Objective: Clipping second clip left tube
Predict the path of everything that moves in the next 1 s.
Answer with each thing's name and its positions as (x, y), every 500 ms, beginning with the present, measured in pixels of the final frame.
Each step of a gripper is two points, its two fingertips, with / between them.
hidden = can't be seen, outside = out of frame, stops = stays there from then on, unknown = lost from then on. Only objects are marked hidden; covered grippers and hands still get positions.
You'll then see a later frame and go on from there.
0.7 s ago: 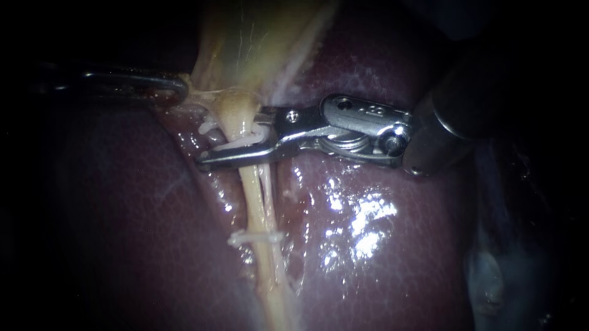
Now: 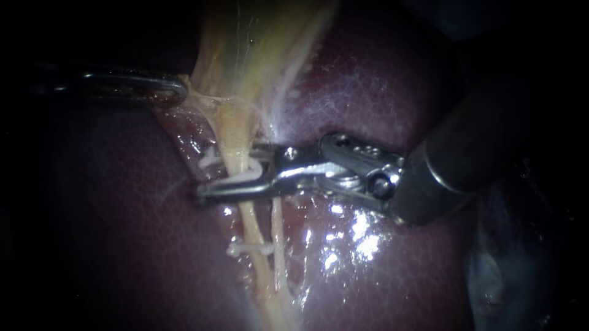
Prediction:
white surgical clip: (231, 167) (234, 214) (237, 223)
right gripper: (195, 196)/(204, 156) (202, 245)/(205, 206) (206, 253)/(207, 218)

